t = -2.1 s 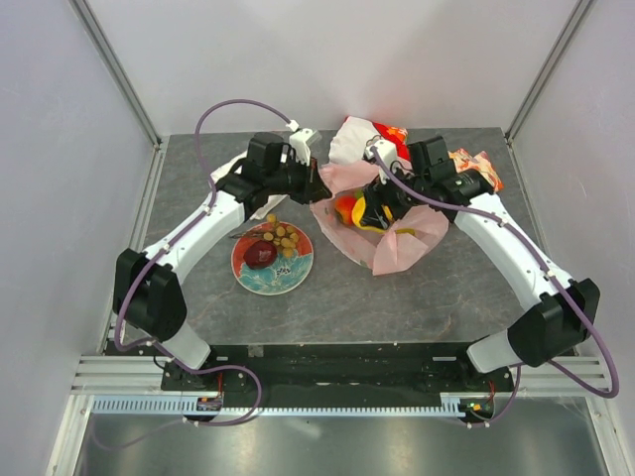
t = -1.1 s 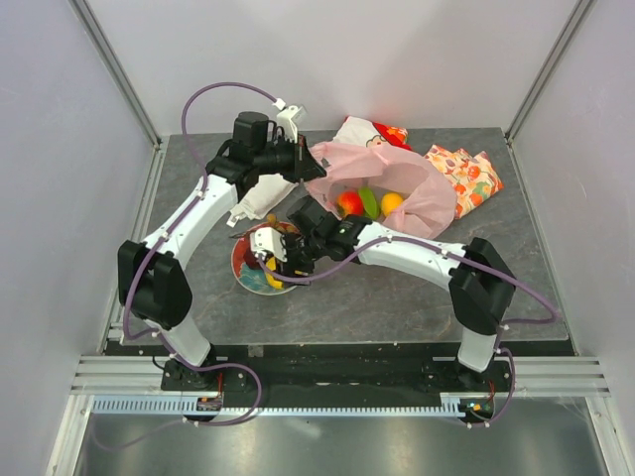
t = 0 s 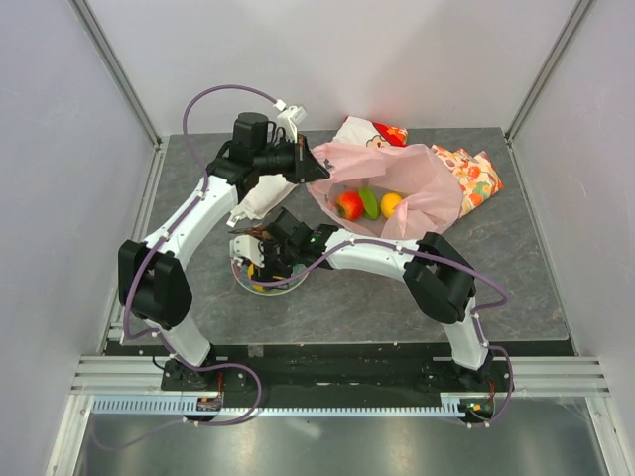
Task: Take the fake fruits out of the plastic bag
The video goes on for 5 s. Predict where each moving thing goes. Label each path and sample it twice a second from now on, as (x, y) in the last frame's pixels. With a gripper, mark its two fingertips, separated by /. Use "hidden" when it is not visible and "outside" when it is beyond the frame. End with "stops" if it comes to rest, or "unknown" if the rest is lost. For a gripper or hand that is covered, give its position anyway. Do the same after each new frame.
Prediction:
pink plastic bag: (389, 189) (392, 189) (396, 193) (377, 203) (381, 215) (377, 223) (370, 215) (376, 210) (383, 198) (386, 186) (386, 182)
yellow lemon: (392, 205) (392, 205) (390, 209) (385, 208) (386, 211) (391, 215) hidden (388, 196) (384, 177) (347, 201) (310, 246)
red-orange mango: (350, 204) (350, 204) (357, 204) hidden (346, 214) (344, 217) (345, 218) (349, 214) (349, 211) hidden hidden
yellow starfruit: hidden hidden hidden hidden (394, 238) (392, 241) hidden hidden hidden (397, 221) hidden
green starfruit: (369, 202) (369, 202) (373, 206) (367, 210) (364, 208) (364, 211) (365, 210) (361, 205) (357, 199) (355, 195) hidden
robot's left gripper: (329, 174)/(329, 174) (331, 173)/(331, 173) (329, 169)/(329, 169) (329, 182)/(329, 182) (323, 199)/(323, 199) (324, 218)/(324, 218) (325, 215)/(325, 215) (330, 206)/(330, 206) (337, 183)/(337, 183) (339, 164)/(339, 164) (326, 160)/(326, 160)
robot's right gripper: (265, 286)/(263, 262) (264, 287)/(264, 255) (304, 222)/(314, 192) (346, 206)/(359, 187) (391, 234)/(402, 220) (379, 224)/(400, 203) (373, 207)/(398, 191) (382, 208)/(400, 196) (372, 180)/(387, 166) (326, 237)/(332, 215) (300, 262)/(308, 245)

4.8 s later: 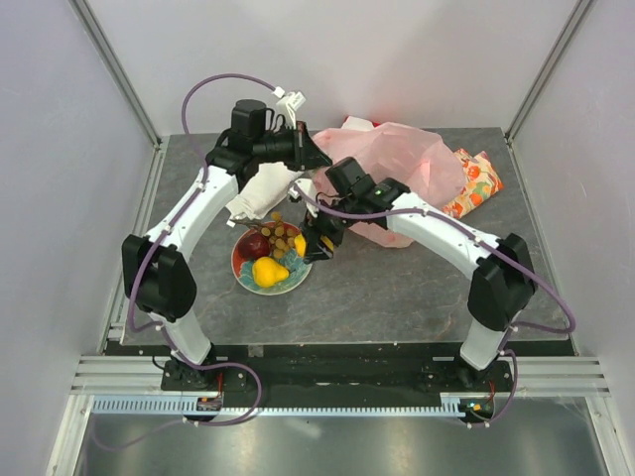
pink plastic bag: (388, 182) (382, 181) (381, 180) (383, 183) (377, 191) (374, 203) (378, 210) (374, 214) (367, 219) (369, 218) (363, 217)
yellow lemon: (313, 244) (303, 251) (296, 255) stops
yellow starfruit: hidden hidden hidden hidden hidden hidden (393, 222) (388, 226) hidden (382, 238) hidden
robot's left gripper: (331, 162)/(331, 162) (326, 160)/(326, 160) (326, 159)/(326, 159) (327, 160)/(327, 160) (326, 172)/(326, 172) (317, 202)/(317, 202) (312, 228)/(312, 228) (313, 226)/(313, 226) (306, 213)/(306, 213) stops
robot's right gripper: (305, 260)/(310, 240) (292, 260)/(303, 245) (289, 262)/(304, 245) (301, 258)/(316, 237) (346, 197)/(364, 170) (365, 229)/(381, 215) (380, 264)/(395, 238) (357, 210)/(368, 193) (372, 268)/(378, 254) (360, 225)/(384, 208) (345, 222)/(367, 211)

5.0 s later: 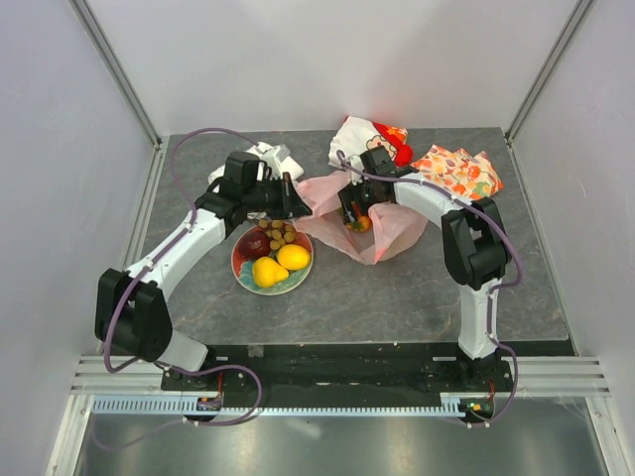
pink plastic bag: (362, 217) (370, 206) (368, 203) (370, 204) (369, 203) (368, 203) (368, 203) (368, 203) (368, 204) (366, 207) (368, 217)
red-orange mango: (358, 219) (365, 189) (331, 220) (269, 248) (237, 270) (234, 271) (238, 269) stops
robot's left gripper: (311, 211)/(311, 211) (316, 198)/(316, 198) (297, 165)/(313, 164) (215, 139)/(238, 145) (189, 159)/(214, 161) (192, 163)/(215, 165) (195, 165)/(217, 167) (199, 166)/(220, 168) (203, 161)/(222, 163) (268, 166)/(283, 171) (305, 193)/(305, 193)
robot's right gripper: (347, 221)/(366, 212) (354, 196)/(372, 180) (326, 231)/(334, 204) (252, 262)/(254, 235) (230, 290)/(233, 265) (228, 283)/(231, 257) (233, 281)/(237, 255) (235, 284)/(240, 253) (240, 266)/(248, 232) (335, 178)/(356, 152) (375, 238)/(395, 221)

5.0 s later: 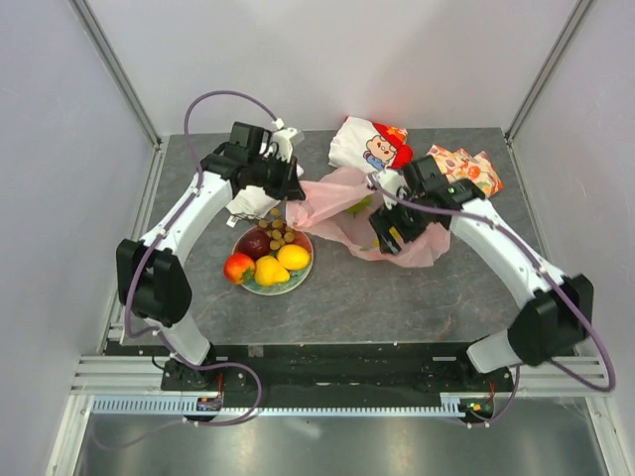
pink plastic bag: (368, 218) (371, 232) (371, 224) (372, 221) (372, 220) (373, 217) (372, 222) (372, 223) (370, 220) (373, 212) (373, 213)
yellow starfruit: (388, 238) (385, 241) (386, 239) (387, 240) (384, 241) (384, 236) (384, 241) (382, 242) (383, 231) (389, 212) (381, 220)
robot's left gripper: (305, 197)/(305, 197) (306, 223)/(306, 223) (311, 203)/(311, 203) (312, 202)/(312, 202) (312, 202)/(312, 202) (315, 196)/(315, 196) stops
robot's right gripper: (381, 250)/(401, 231) (402, 278)/(417, 254) (373, 224)/(379, 204) (392, 244)/(385, 223) (385, 241)/(381, 235) (378, 209)/(378, 205) (390, 265)/(388, 254) (379, 242)/(379, 227) (380, 245)/(378, 228) (374, 197)/(374, 193) (371, 224)/(378, 204)

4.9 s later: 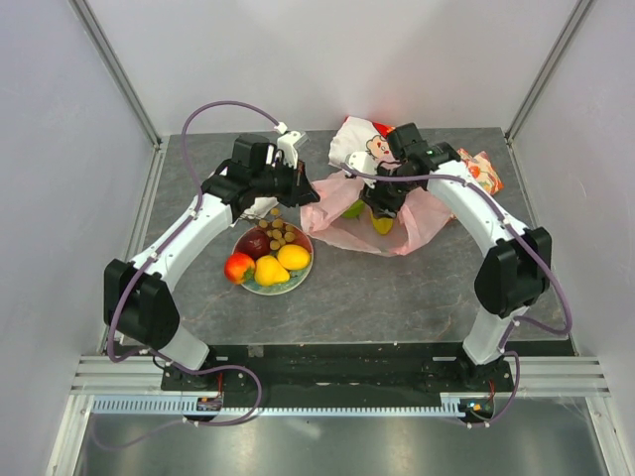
pink plastic bag: (374, 212) (368, 215) (366, 214) (371, 212) (368, 207) (370, 210) (371, 211) (371, 213) (370, 213) (365, 216) (360, 219)
yellow starfruit: (382, 220) (379, 221) (380, 220) (384, 203) (341, 213) (270, 238) (245, 244) (251, 248) (262, 250) (267, 248) (267, 248)
green starfruit: (352, 208) (350, 209) (351, 209) (352, 206) hidden (364, 203) (364, 204) (364, 207) (364, 207) hidden hidden
robot's left gripper: (319, 198)/(319, 198) (319, 197)/(319, 197) (319, 197)/(319, 197) (318, 195)/(318, 195) (309, 172)/(321, 176) (248, 139)/(269, 148) (231, 155)/(252, 162) (229, 158)/(249, 164) (230, 158)/(250, 164) (237, 133)/(256, 139) (289, 182)/(303, 192)
robot's right gripper: (374, 217)/(378, 202) (366, 222)/(382, 204) (372, 225)/(386, 214) (371, 207)/(384, 195) (345, 232)/(349, 210) (265, 257)/(263, 236) (250, 254)/(250, 235) (253, 260)/(255, 242) (253, 263)/(257, 235) (278, 225)/(287, 196) (343, 206)/(352, 192)

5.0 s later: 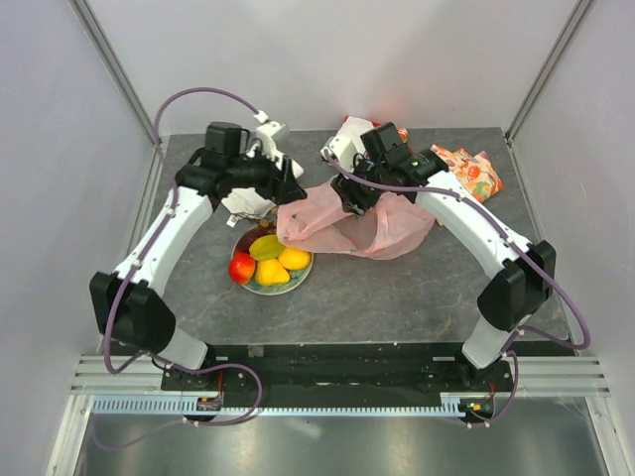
pink plastic bag: (359, 219) (357, 219) (358, 218) (360, 204) (362, 194) (360, 194) (359, 193) (360, 192) (371, 203) stops
robot's left gripper: (292, 185)/(306, 195) (290, 185)/(307, 197) (297, 184)/(316, 197) (310, 179)/(310, 179) (308, 155)/(308, 155) (308, 157)/(308, 157) (308, 161)/(308, 161) (311, 162)/(311, 162) (321, 182)/(321, 182) (324, 172)/(324, 172) (322, 171)/(322, 171)
robot's right gripper: (344, 209)/(353, 195) (358, 223)/(366, 212) (358, 221)/(367, 211) (356, 193)/(369, 182) (352, 197)/(359, 185) (349, 216)/(355, 195) (348, 209)/(352, 185) (354, 199)/(355, 192) (392, 238)/(396, 228) (372, 209)/(376, 187) (372, 209)/(369, 185)

